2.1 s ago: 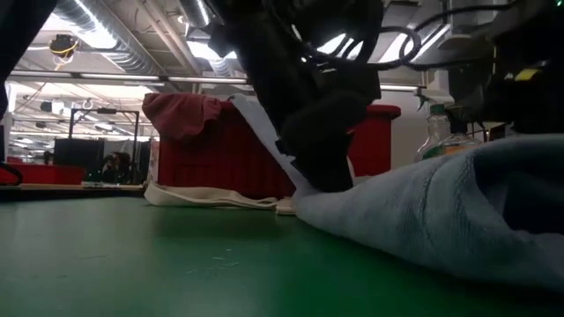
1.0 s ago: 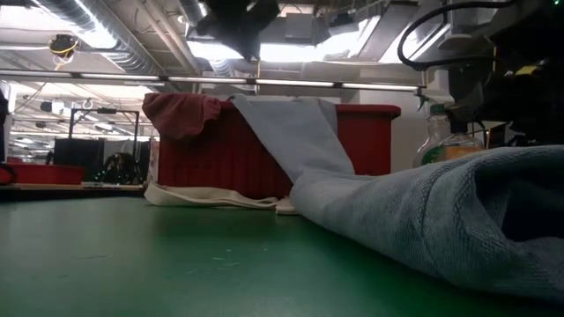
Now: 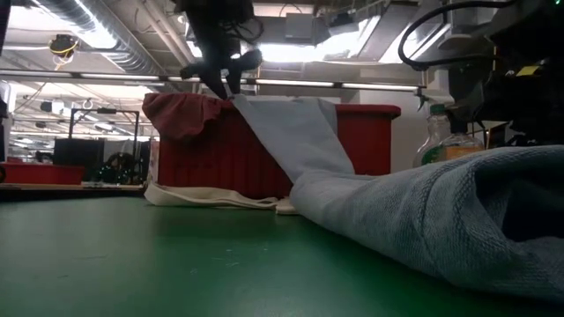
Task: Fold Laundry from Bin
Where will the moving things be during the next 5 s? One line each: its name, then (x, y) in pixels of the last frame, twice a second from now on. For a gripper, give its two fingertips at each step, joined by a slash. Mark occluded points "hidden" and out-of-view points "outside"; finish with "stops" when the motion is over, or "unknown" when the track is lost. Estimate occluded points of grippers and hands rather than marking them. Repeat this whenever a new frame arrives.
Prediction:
light blue jeans: (410, 197) (410, 196) (404, 189) (393, 179) (383, 172) (376, 175) (384, 203) (381, 202) (374, 201) stops
robot's left gripper: (230, 106)/(240, 104) (247, 97)/(248, 97) (255, 50)/(256, 50) (241, 37)/(241, 37) (224, 16)/(224, 16) outside outside (287, 42)/(297, 28) (272, 128)/(283, 123) (276, 174)/(287, 169) (269, 202)/(280, 200)
robot's right gripper: (553, 198)/(532, 206) (542, 197)/(522, 204) (453, 123)/(446, 134) (494, 208)/(492, 205) (546, 231)/(542, 229) (549, 232)/(545, 230) (549, 232)/(544, 230) (534, 205)/(526, 206) (503, 160)/(494, 166) stops

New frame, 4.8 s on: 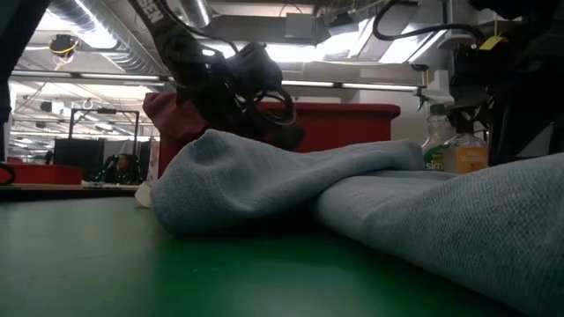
light blue jeans: (374, 201) (374, 201) (373, 201) (369, 197) (364, 190) stops
robot's left gripper: (272, 198)/(282, 196) (272, 203)/(280, 201) (282, 186)/(282, 186) (301, 104)/(301, 104) (312, 67)/(312, 67) (311, 64)/(311, 64) (311, 64)/(311, 64) (311, 64)/(311, 64) (310, 67)/(310, 67) (311, 67)/(311, 67) (310, 76)/(310, 76)
robot's right gripper: (504, 160)/(496, 165) (504, 160)/(495, 165) (505, 144)/(496, 152) (388, 55)/(391, 65) (353, 39)/(359, 55) (323, 43)/(330, 60) (307, 52)/(314, 69) (301, 34)/(307, 54) (295, 50)/(301, 69) (296, 56)/(303, 73) (305, 76)/(313, 91)

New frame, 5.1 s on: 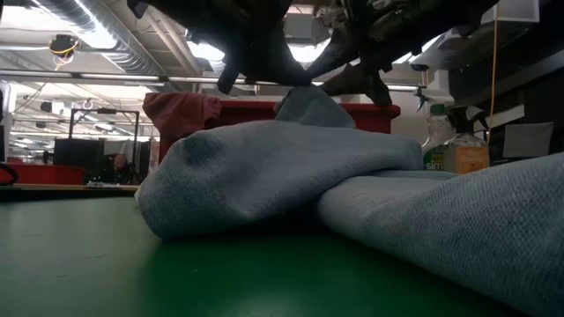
robot's left gripper: (311, 81)/(311, 81) (316, 80)/(316, 80) (311, 54)/(317, 47) (296, 57)/(305, 48) (316, 131)/(324, 130) (332, 136)/(339, 134) (325, 111)/(329, 108) (322, 124)/(324, 122) (325, 144)/(327, 143) (329, 140)/(331, 138) (332, 134)/(334, 133)
robot's right gripper: (305, 78)/(313, 93) (310, 88)/(310, 89) (315, 74)/(315, 74) (375, 84)/(375, 84) (440, 113)/(440, 113) (446, 112)/(446, 112) (444, 107)/(446, 115) (444, 75)/(452, 103) (403, 58)/(415, 72) (392, 82)/(406, 94) (412, 111)/(419, 119)

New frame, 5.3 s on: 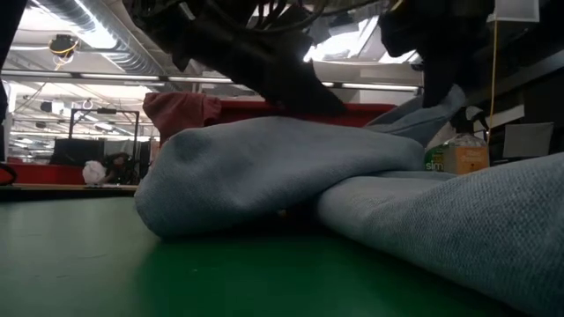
light blue jeans: (369, 191) (370, 191) (370, 191) (368, 189) (358, 177) (351, 175) (345, 175) (338, 176) (334, 176) stops
robot's left gripper: (342, 113)/(346, 111) (335, 121)/(342, 117) (340, 155)/(348, 150) (352, 142)/(353, 141) (296, 53)/(296, 53) outside outside outside outside outside outside
robot's right gripper: (430, 107)/(431, 110) (437, 101)/(438, 103) (436, 101)/(437, 102) (433, 96)/(433, 97) (366, 13)/(367, 14) outside outside (240, 19)/(241, 20) (237, 35)/(237, 35) (249, 26)/(255, 34) (323, 64)/(325, 73)

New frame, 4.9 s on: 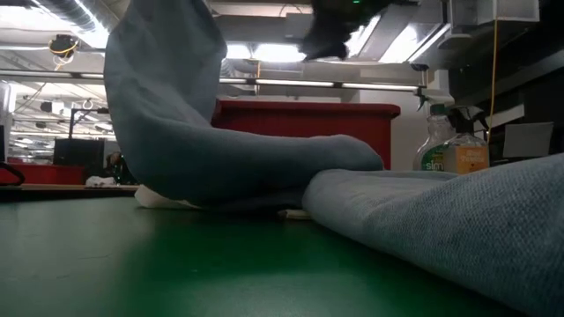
robot's right gripper: (301, 51)/(304, 60) (395, 127)/(388, 136) (389, 128)/(374, 139) (370, 134)/(357, 147) (348, 151)/(342, 158) (258, 87)/(258, 88) (268, 144)/(269, 144) (267, 149)/(274, 148) (240, 51)/(246, 62) (215, 4)/(226, 15) (201, 13)/(214, 25)

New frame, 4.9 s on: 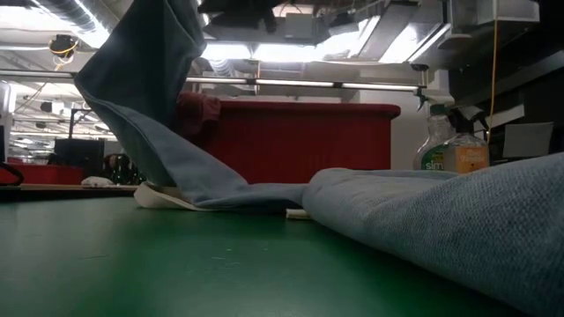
light blue jeans: (326, 180) (326, 180) (348, 188) (370, 197) (389, 205) (391, 208) (393, 210) stops
robot's left gripper: outside outside outside (245, 33)/(245, 33) (303, 125)/(304, 125) (314, 138)/(316, 139) (313, 117)/(321, 113) (223, 101)/(230, 96) (153, 144)/(162, 144) (123, 171)/(130, 172) (100, 182)/(110, 184)
robot's right gripper: (205, 8)/(218, 20) (200, 37)/(211, 45) (238, 24)/(239, 24) (292, 50)/(292, 50) (334, 104)/(333, 104) (349, 134)/(348, 134) (348, 134)/(348, 134) (362, 133)/(356, 133) (367, 123)/(360, 123) (376, 124)/(369, 125) (375, 124)/(368, 125)

